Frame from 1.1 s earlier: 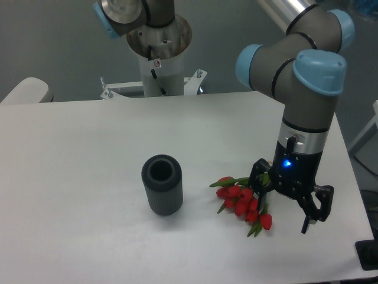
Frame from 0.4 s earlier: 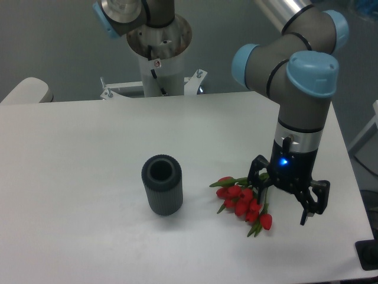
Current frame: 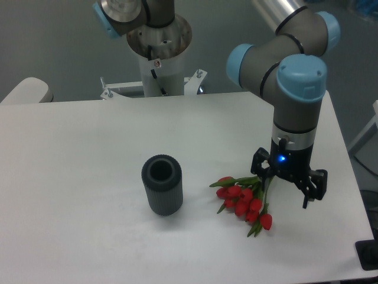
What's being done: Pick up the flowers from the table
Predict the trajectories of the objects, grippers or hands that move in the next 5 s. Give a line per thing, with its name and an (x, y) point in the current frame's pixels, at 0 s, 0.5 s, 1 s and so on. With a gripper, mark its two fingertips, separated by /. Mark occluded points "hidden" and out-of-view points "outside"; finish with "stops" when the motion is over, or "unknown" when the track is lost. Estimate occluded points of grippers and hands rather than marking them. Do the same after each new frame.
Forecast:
red tulip bouquet: (254, 191) (254, 191) (254, 191) (254, 191) (254, 190) (253, 189) (256, 194) (265, 205) (247, 221) (234, 222) (232, 219)
gripper: (303, 203)/(266, 188) (305, 182)/(272, 169) (294, 177)/(266, 161) (284, 175)/(259, 158) (277, 184)/(252, 167) (272, 187)/(248, 170) (263, 188)/(256, 183) (281, 198)/(274, 193) (270, 218)/(261, 213) (241, 220)/(230, 214) (240, 221)/(229, 215)

